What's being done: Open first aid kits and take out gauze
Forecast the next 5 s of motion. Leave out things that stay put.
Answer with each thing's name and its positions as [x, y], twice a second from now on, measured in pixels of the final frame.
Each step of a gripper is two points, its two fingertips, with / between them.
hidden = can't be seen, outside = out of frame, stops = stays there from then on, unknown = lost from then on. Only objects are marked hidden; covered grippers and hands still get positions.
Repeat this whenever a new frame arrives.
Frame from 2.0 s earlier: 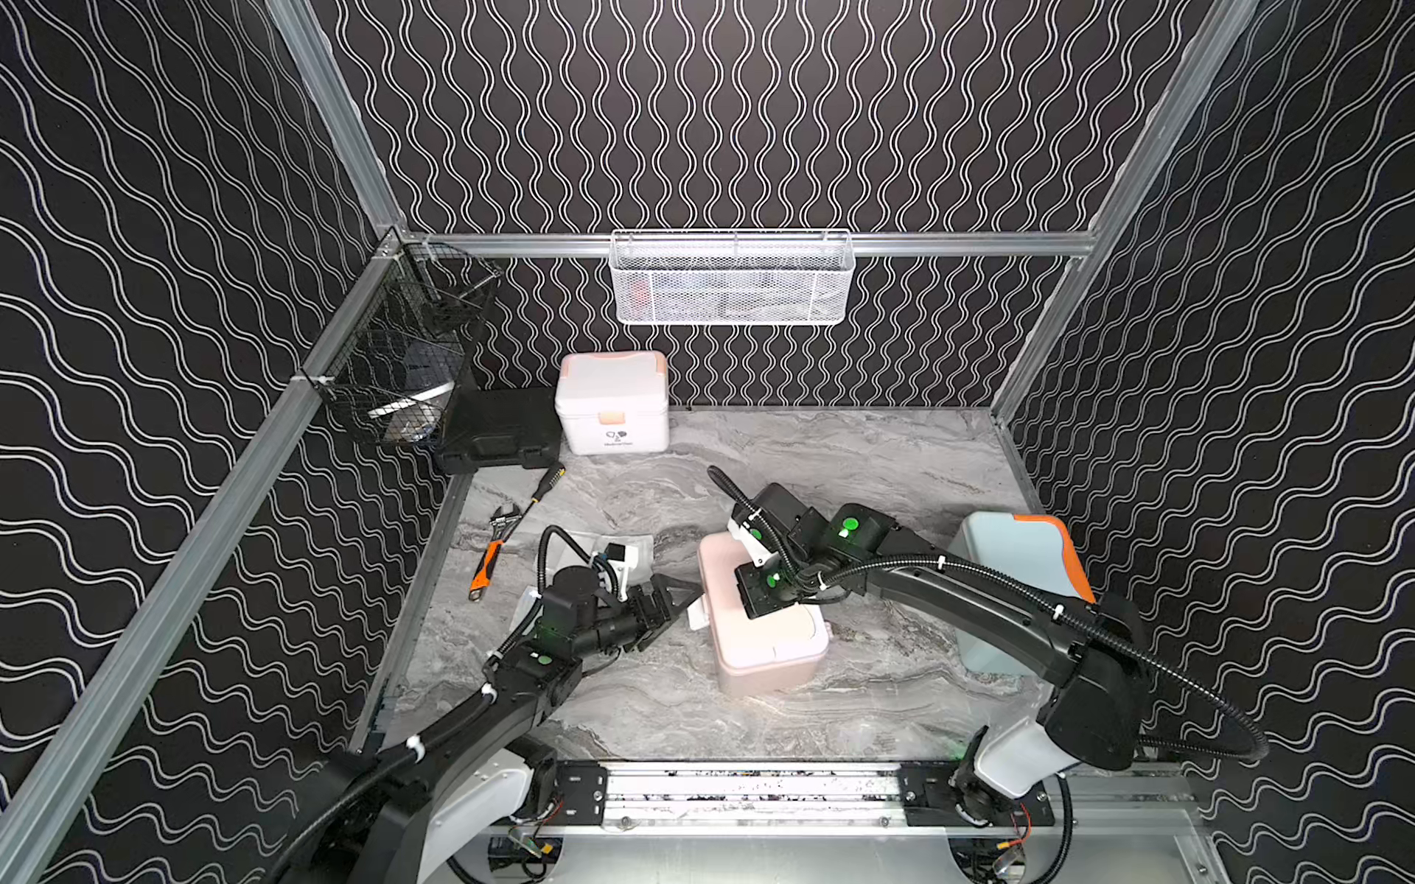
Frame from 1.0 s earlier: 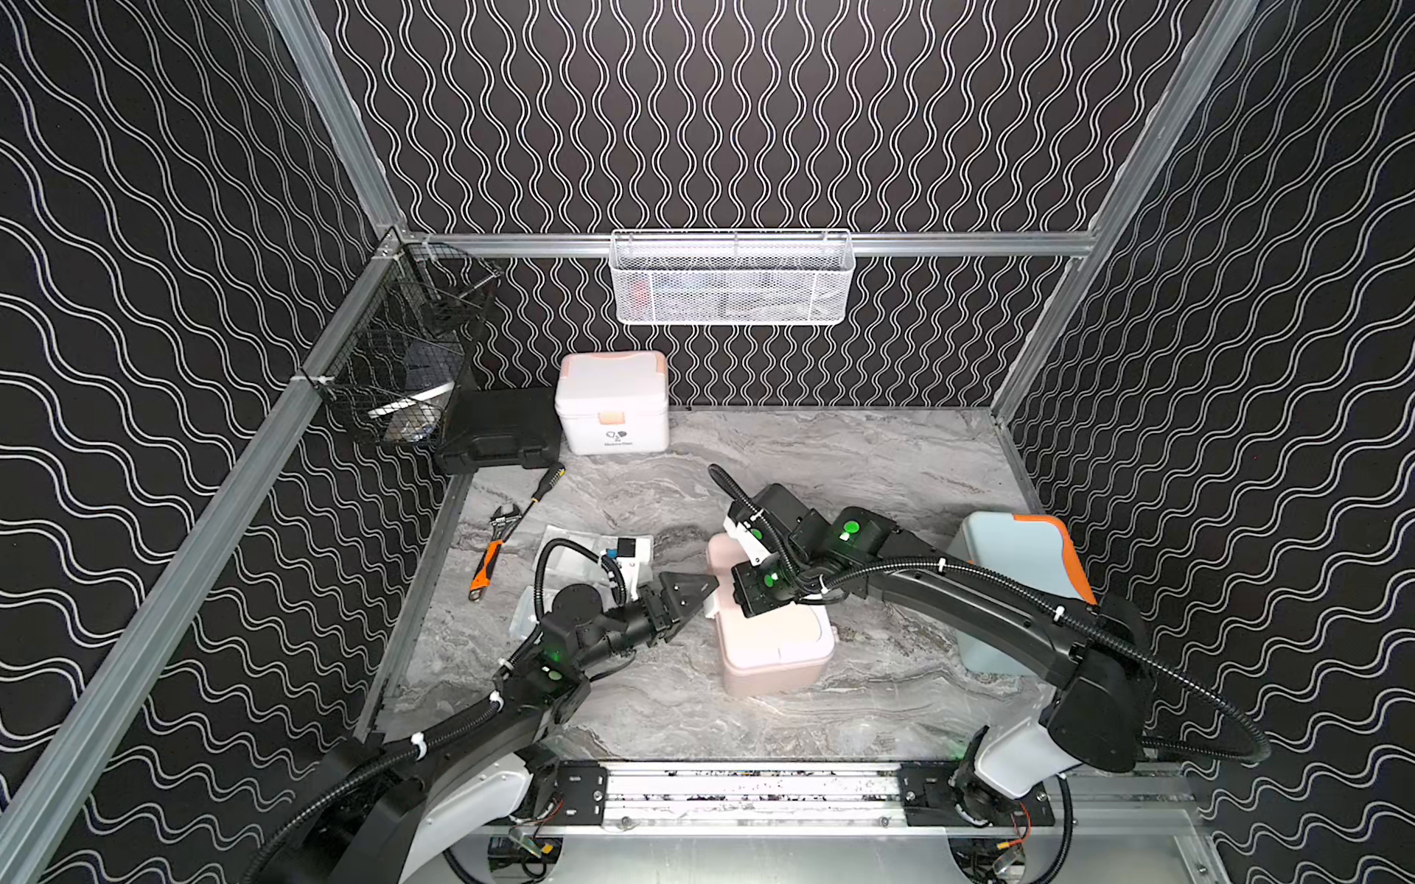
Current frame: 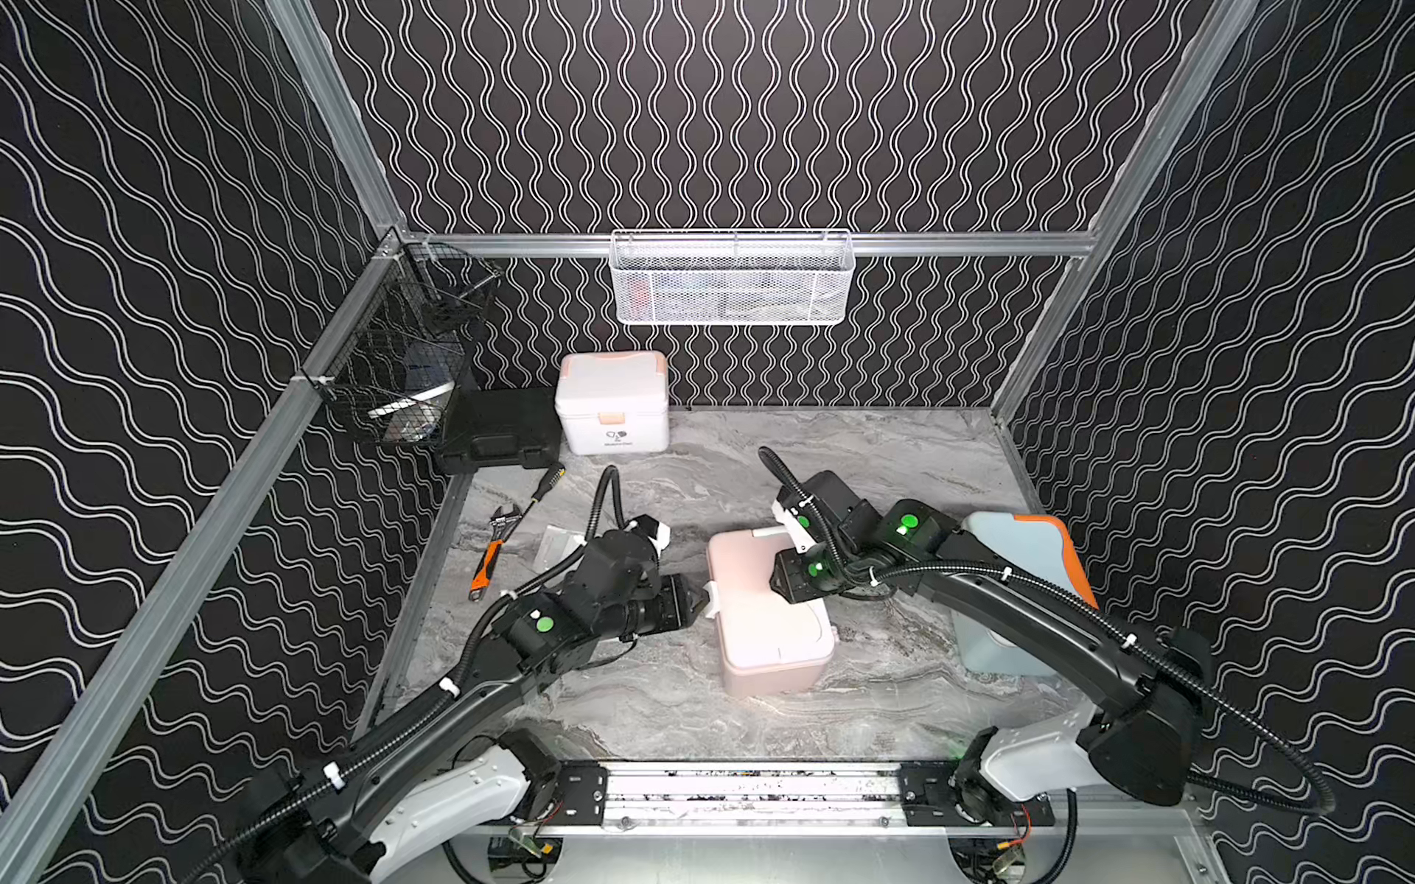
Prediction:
pink first aid kit: [769, 612] [769, 612] [770, 612] [771, 611] [773, 611] [776, 609] [784, 605] [796, 599] [821, 588] [846, 577] [854, 572]
robot's left gripper: [692, 600]/[709, 597] [703, 602]/[717, 602] [703, 599]/[717, 599] [702, 604]/[719, 604] [696, 598]/[739, 598] [712, 601]/[755, 599] [716, 603]/[760, 599] [742, 591]/[784, 582] [767, 579]/[808, 565] [801, 567]/[843, 553] [761, 554]/[811, 542]
robot's right gripper: [772, 584]/[792, 579] [794, 582]/[814, 578] [793, 584]/[812, 581] [791, 585]/[811, 582] [793, 586]/[824, 581] [796, 601]/[826, 596] [794, 601]/[826, 597] [811, 554]/[859, 560] [828, 538]/[878, 548] [838, 560]/[889, 572] [850, 576]/[902, 589]

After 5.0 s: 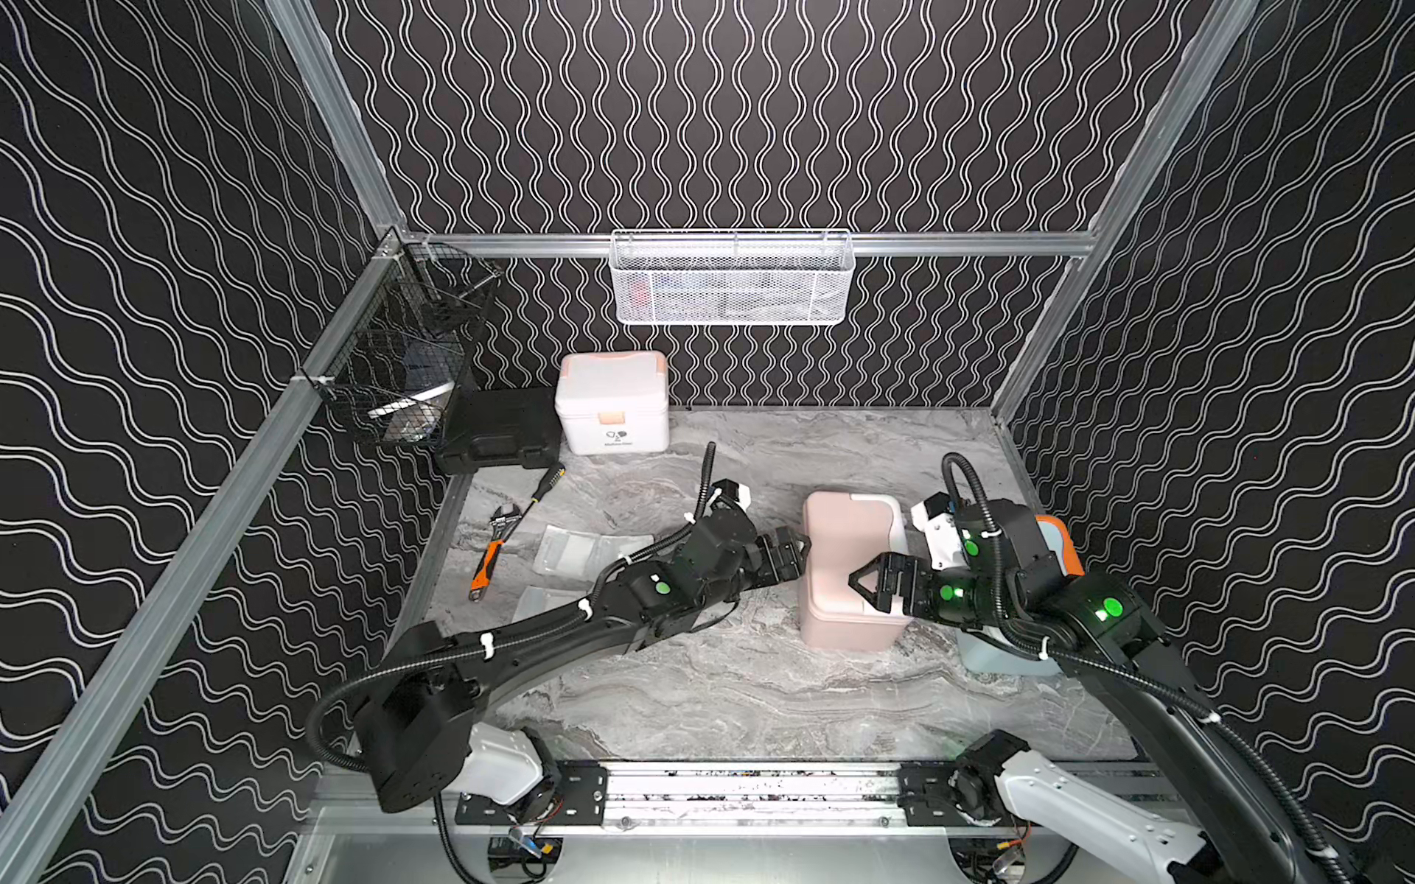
pink first aid kit: [853, 572] [853, 572] [853, 572] [865, 532] [874, 505] [870, 486] [866, 477] stops
white first aid kit: [612, 402] [612, 402] [612, 402] [612, 402] [612, 402] [612, 402] [612, 402] [612, 402] [615, 402] [621, 402] [646, 404]
robot's left gripper: [759, 553]/[810, 542] [726, 564]/[781, 561] [705, 559]/[761, 557] [698, 554]/[753, 552] [691, 551]/[748, 548] [683, 515]/[737, 504] [615, 482]/[659, 460] [566, 455]/[600, 426] [547, 430]/[572, 403] [557, 412]/[574, 385] [603, 418]/[619, 393]
robot's right gripper: [851, 579]/[904, 591] [831, 624]/[893, 633] [801, 623]/[867, 632] [834, 564]/[894, 579] [861, 528]/[917, 549] [817, 491]/[867, 513] [744, 439]/[778, 463] [723, 398]/[740, 425] [705, 388]/[717, 413] [700, 383]/[710, 406] [703, 378]/[712, 400]

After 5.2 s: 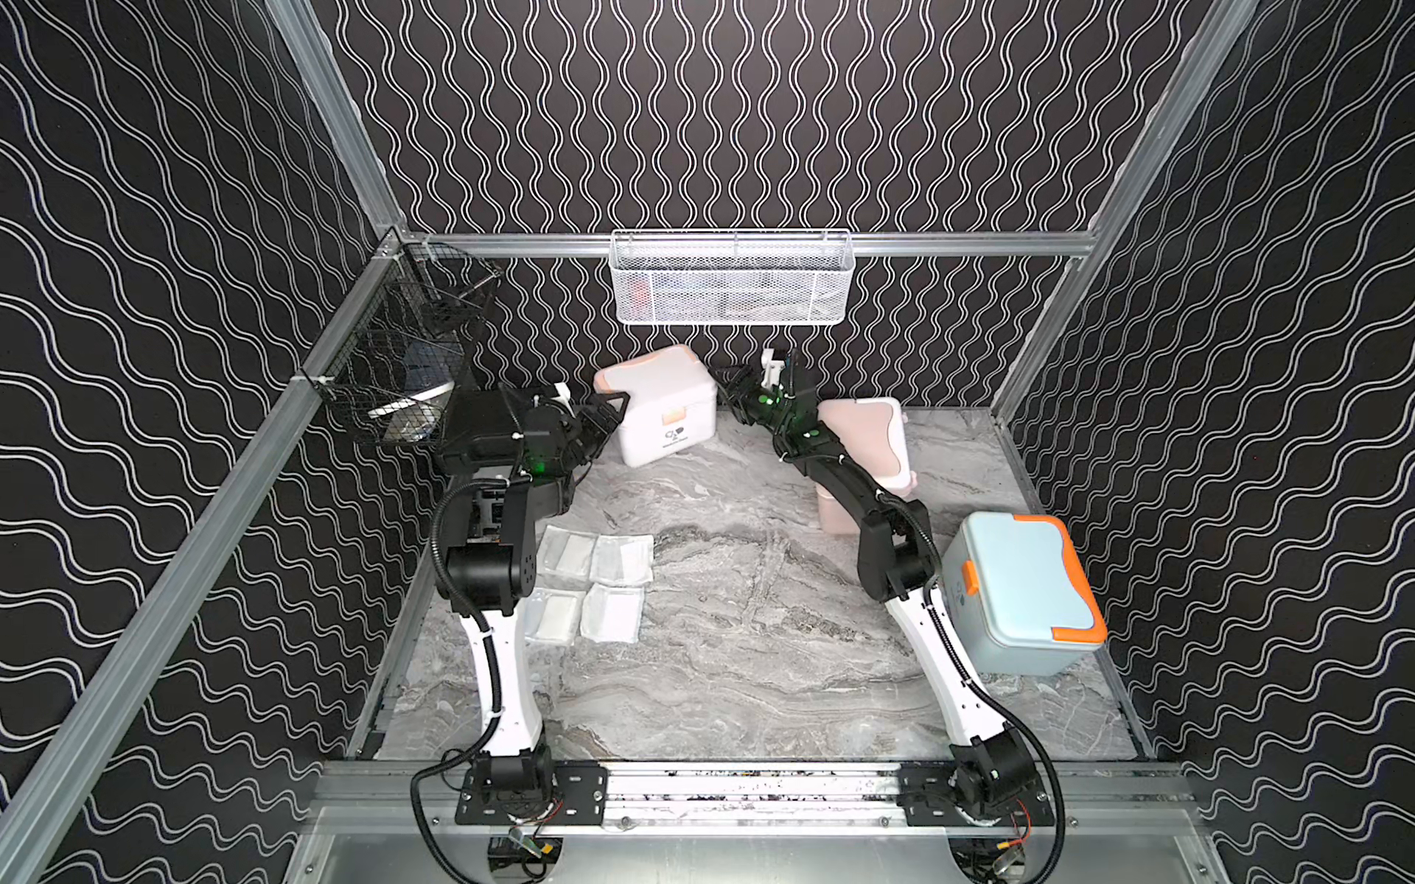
white first aid kit: [657, 404] [652, 404] [664, 406] [672, 407] [671, 407] [668, 407] [670, 413] [690, 435] [727, 477] [747, 528] [772, 572]
robot's left gripper: [610, 420]/[626, 394] [604, 418]/[623, 390] [626, 429]/[647, 401] [626, 437]/[651, 409] [612, 424]/[640, 397] [622, 426]/[647, 399] [626, 432]/[651, 405] [643, 460]/[672, 434] [675, 501]/[712, 479] [684, 548]/[731, 535] [703, 557]/[751, 548]
robot's right gripper: [708, 376]/[717, 396] [704, 375]/[712, 392] [699, 416]/[708, 432] [727, 400]/[743, 416] [729, 374]/[745, 392] [716, 373]/[730, 388] [714, 385]/[726, 396] [730, 409]/[744, 421] [765, 461]/[786, 471] [784, 550]/[809, 555] [800, 603]/[837, 610]

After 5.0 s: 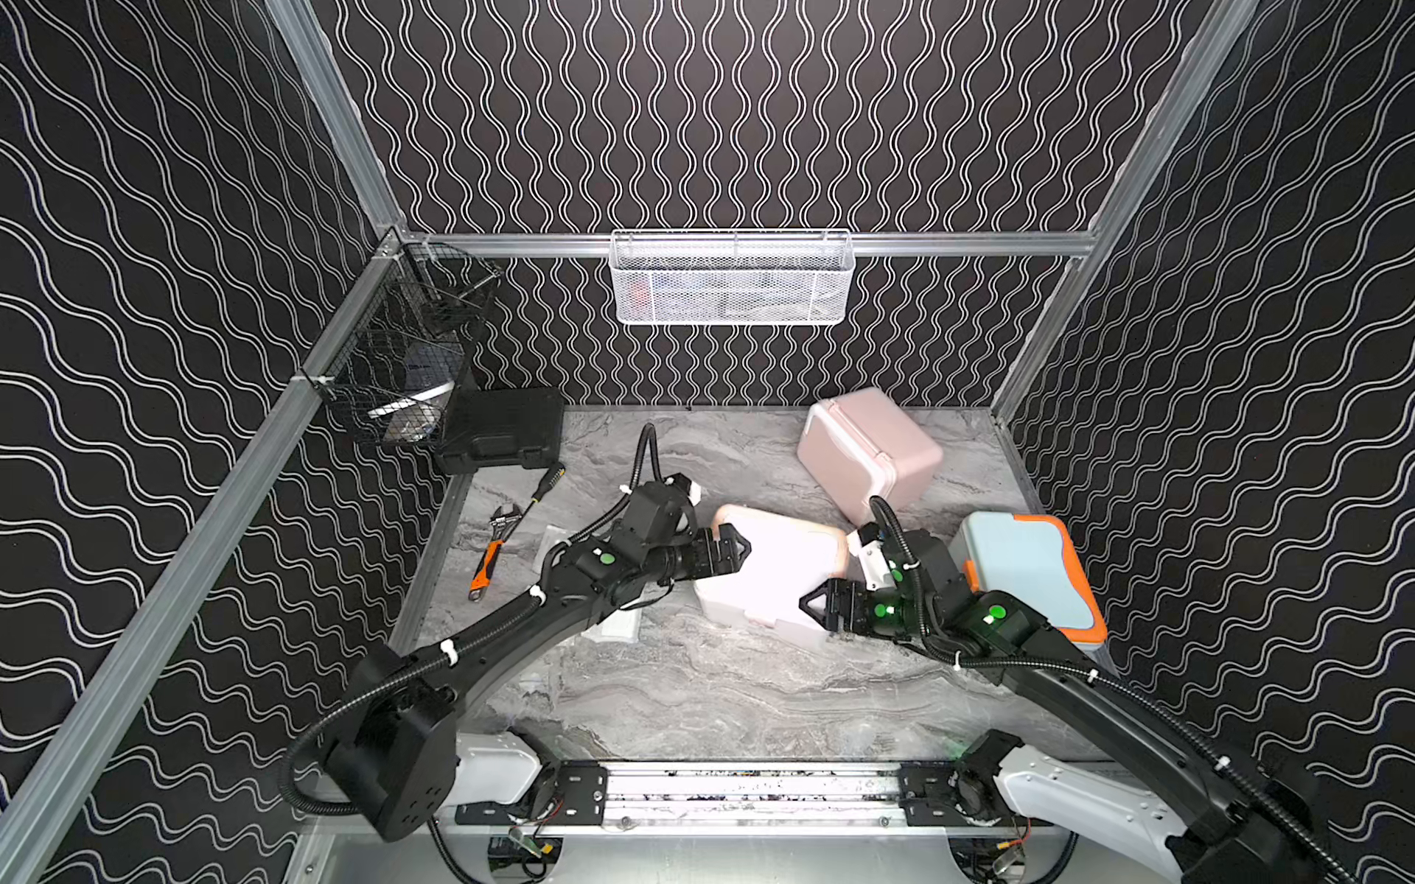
pink first aid kit: [871, 457] [871, 457] [871, 457] [871, 457] [871, 457] [868, 459] [849, 465] [831, 469] [830, 469] [824, 468] [811, 467]
white first aid kit: [772, 572] [774, 586] [778, 591] [774, 621] stops
robot's left gripper: [703, 557]/[751, 548] [683, 542]/[731, 533] [700, 601]/[748, 594] [702, 591]/[751, 584] [755, 479]/[812, 480] [786, 451]/[831, 441] [798, 448]/[834, 432] [796, 432]/[833, 413] [819, 426]/[854, 406] [762, 424]/[796, 402] [769, 441]/[801, 417]
robot's right gripper: [800, 603]/[837, 610] [813, 533]/[867, 541] [780, 530]/[824, 538] [795, 557]/[843, 564] [880, 413]/[927, 438] [895, 393]/[931, 419] [862, 416]/[882, 443] [861, 436]/[875, 452] [862, 441]/[875, 456] [862, 442]/[874, 456] [838, 441]/[847, 452]

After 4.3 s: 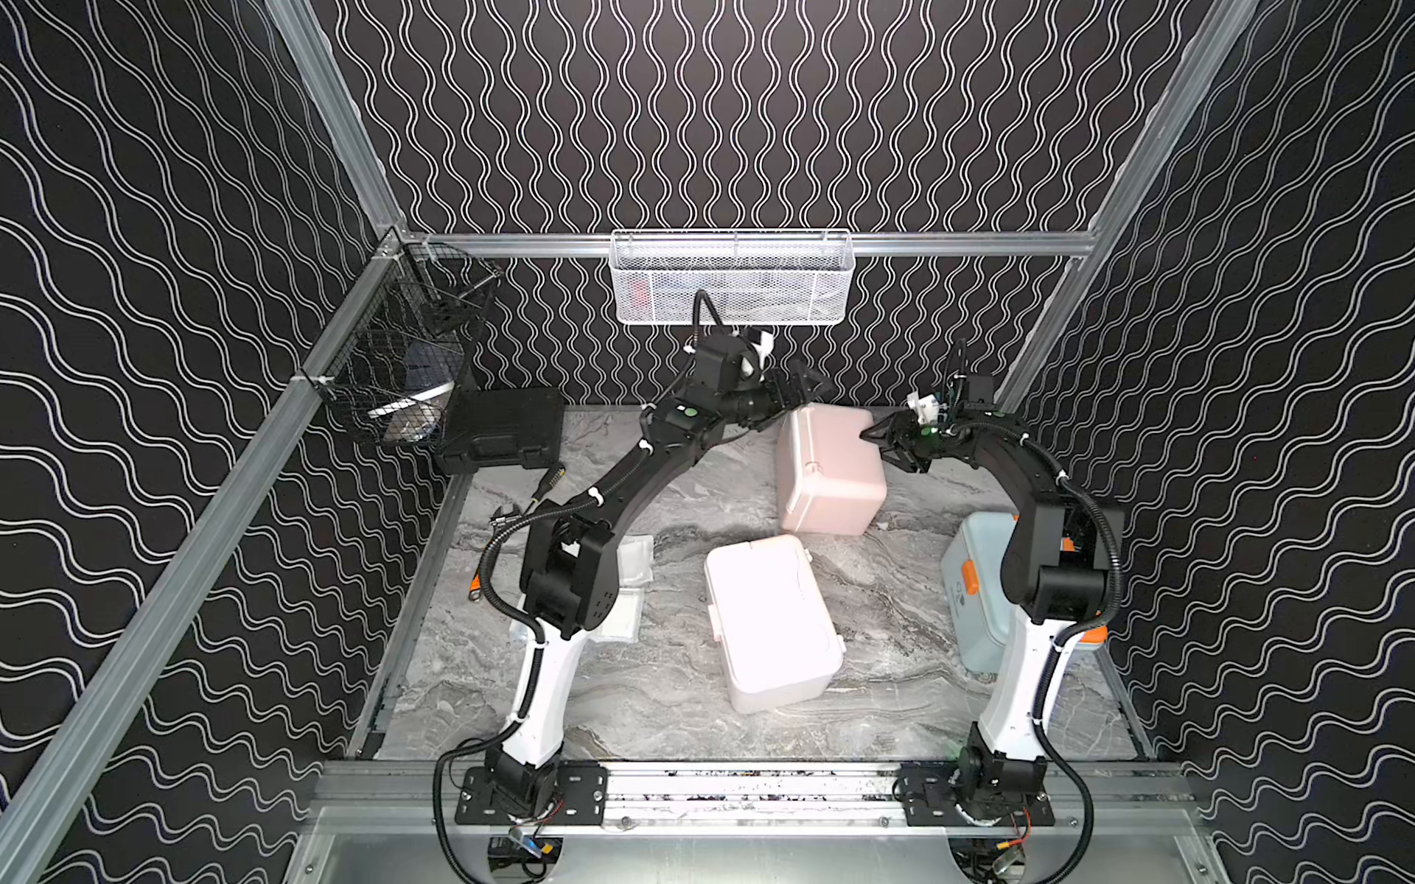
pink first aid kit: [829, 469] [816, 468] [804, 467] [789, 466] stops
robot's left gripper: [792, 402]/[827, 381] [771, 447]/[803, 425] [778, 421]/[810, 395] [827, 425]/[859, 403] [754, 401]/[788, 377] [722, 441]/[758, 420] [727, 450]/[750, 438] stops
robot's right gripper: [862, 440]/[875, 456] [850, 443]/[860, 455] [841, 440]/[851, 451] [871, 487]/[887, 502] [850, 430]/[872, 452] [829, 429]/[851, 450] stops

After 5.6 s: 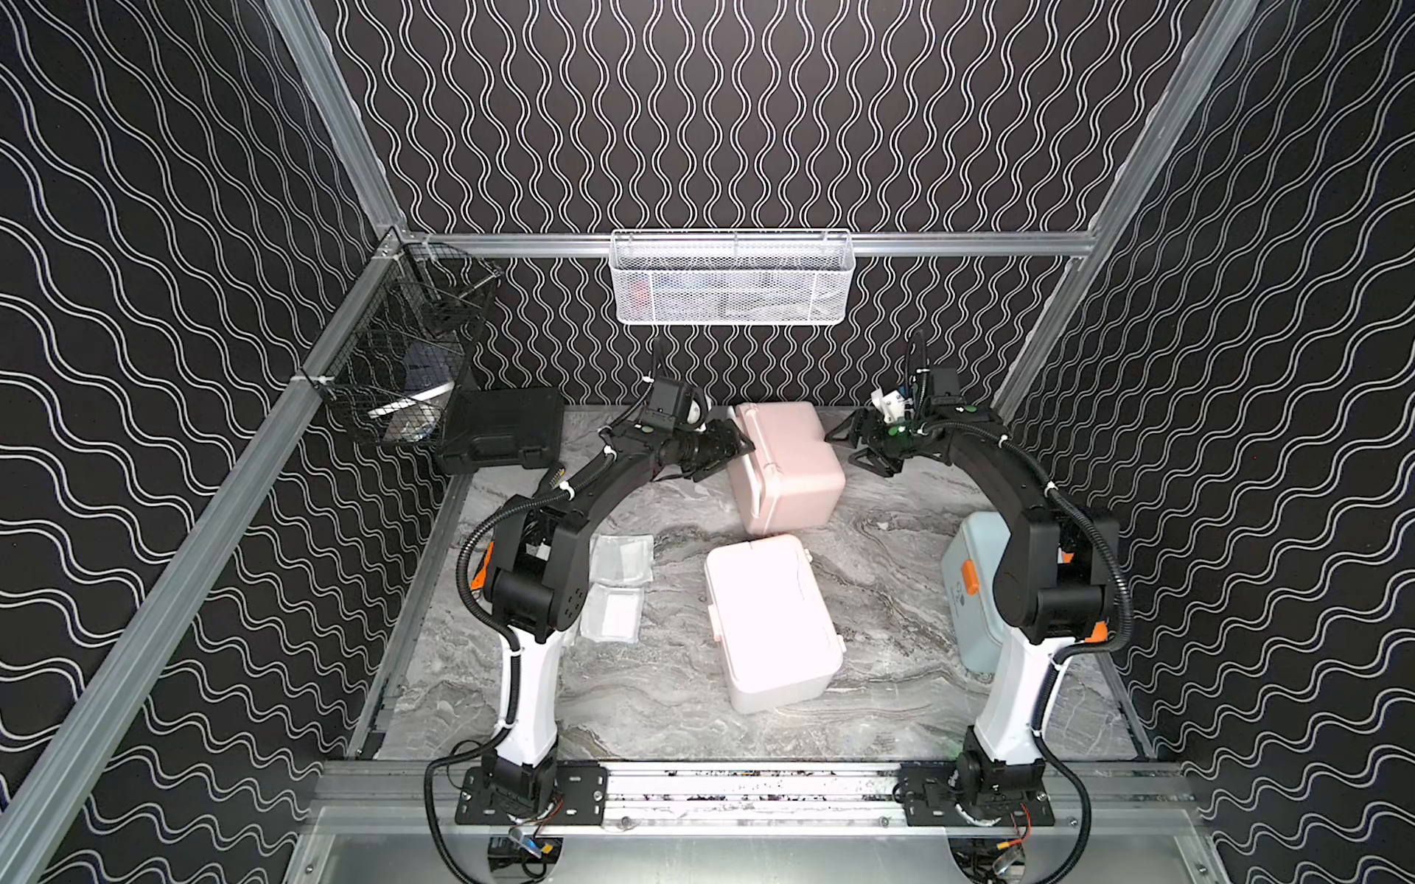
pink first aid kit: [785, 466] [782, 469] [781, 467] [790, 455] [829, 463] [824, 458] [805, 460] stops
robot's left gripper: [726, 462]/[752, 445] [724, 463]/[745, 450] [723, 466]/[729, 461] [753, 420]/[757, 418] [799, 438]/[804, 435] [807, 426]/[815, 423] [802, 425]/[847, 404] [719, 446]/[768, 431] [679, 580]/[723, 565] [721, 581]/[761, 565] [713, 605]/[751, 588]
robot's right gripper: [826, 438]/[848, 458] [826, 438]/[848, 458] [826, 438]/[848, 459] [842, 420]/[867, 441] [855, 426]/[880, 449] [870, 429]/[895, 454] [871, 425]/[895, 450] [790, 449]/[821, 461] [787, 584]/[827, 586] [787, 618]/[823, 624] [791, 593]/[839, 597]

